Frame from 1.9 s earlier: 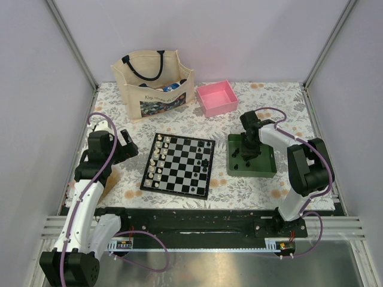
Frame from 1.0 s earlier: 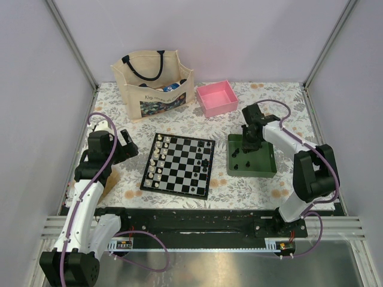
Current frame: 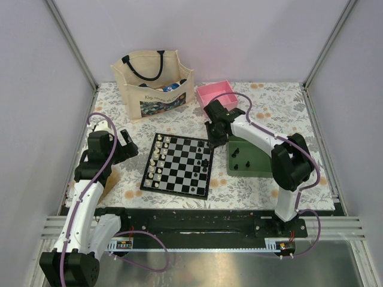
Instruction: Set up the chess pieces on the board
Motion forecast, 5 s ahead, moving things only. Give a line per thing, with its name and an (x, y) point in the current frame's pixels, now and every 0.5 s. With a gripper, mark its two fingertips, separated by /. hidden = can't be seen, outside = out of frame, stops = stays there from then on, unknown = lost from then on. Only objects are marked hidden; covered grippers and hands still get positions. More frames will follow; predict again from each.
robot's right gripper: (210, 147)/(214, 147) (207, 150)/(210, 149) (206, 149)/(209, 148) (206, 148)/(209, 148) (206, 149)/(210, 148) (205, 149)/(211, 149) (211, 142)/(221, 141) (235, 145)/(245, 146) (235, 147)/(241, 148) stops

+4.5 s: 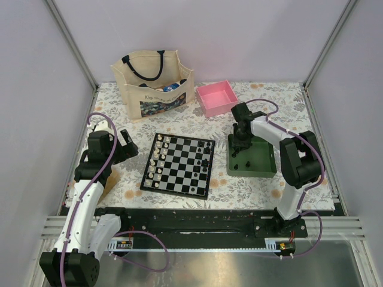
black chess piece: (237, 151) (237, 151) (238, 148) (235, 141) (218, 148) (210, 153) (208, 156) stops
robot's right gripper: (235, 149)/(240, 149) (237, 149)/(240, 150) (238, 149)/(239, 149) (237, 138)/(239, 138) (215, 148)/(217, 148) (211, 153)/(212, 153) (208, 155)/(209, 155) (207, 155)/(208, 155) (205, 155)/(210, 154) (204, 150)/(211, 150) (231, 144)/(239, 144)

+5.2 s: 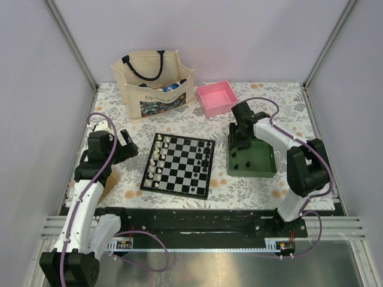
black chess piece: (234, 155) (234, 155) (234, 155) (235, 147) (223, 155) (210, 170) (206, 177) stops
robot's right gripper: (231, 149)/(238, 149) (232, 152)/(237, 152) (234, 152)/(235, 152) (236, 146)/(237, 146) (222, 151)/(223, 151) (208, 171)/(210, 171) (205, 177)/(207, 177) (203, 175)/(204, 175) stops

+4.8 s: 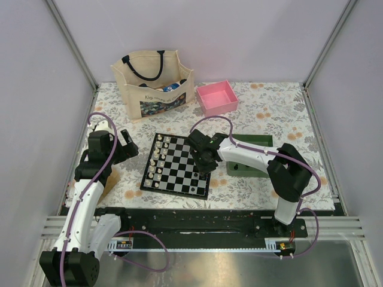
robot's left gripper: (117, 154)/(136, 147) (118, 153)/(137, 146) (108, 129)/(127, 120) (100, 124)/(114, 108) (110, 129)/(122, 113) (116, 137)/(127, 122) (116, 148)/(132, 137) (119, 161)/(138, 153) stops
robot's right gripper: (201, 174)/(205, 173) (199, 174)/(206, 171) (197, 168)/(207, 164) (203, 164)/(215, 160) (203, 163)/(216, 159) (208, 161)/(222, 157) (215, 157)/(233, 153) (240, 155)/(260, 155) (248, 156)/(259, 158) (246, 159)/(254, 161) (247, 161)/(252, 162)

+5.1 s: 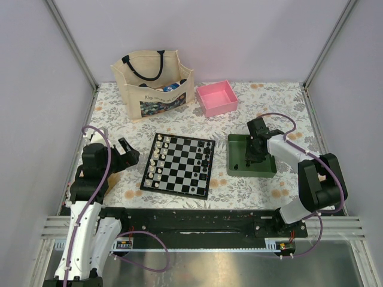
black chess piece: (248, 164) (248, 159) (243, 152) (227, 165) (212, 177) (204, 182) stops
robot's right gripper: (247, 161)/(251, 161) (249, 158)/(250, 158) (245, 149)/(246, 150) (222, 171)/(223, 171) (208, 181)/(209, 180) (202, 181)/(203, 180) (201, 179)/(202, 179) (201, 180)/(203, 179) (199, 180)/(205, 178) (204, 167)/(216, 163) (231, 156)/(247, 155)

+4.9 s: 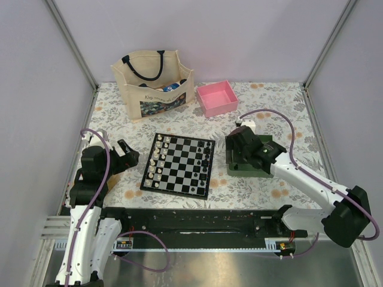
robot's left gripper: (119, 160)/(138, 153) (120, 161)/(138, 153) (120, 161)/(139, 153) (120, 161)/(139, 153) (122, 163)/(141, 155) (122, 163)/(140, 155) (111, 163)/(131, 153) (116, 166)/(136, 157) stops
robot's right gripper: (228, 156)/(245, 156) (236, 161)/(252, 161) (237, 171)/(251, 172) (241, 173)/(246, 173) (241, 163)/(241, 163) (244, 160)/(252, 161) (241, 159)/(251, 162) (237, 166)/(247, 169) (234, 165)/(245, 166) (232, 168)/(240, 168) (236, 165)/(237, 165)

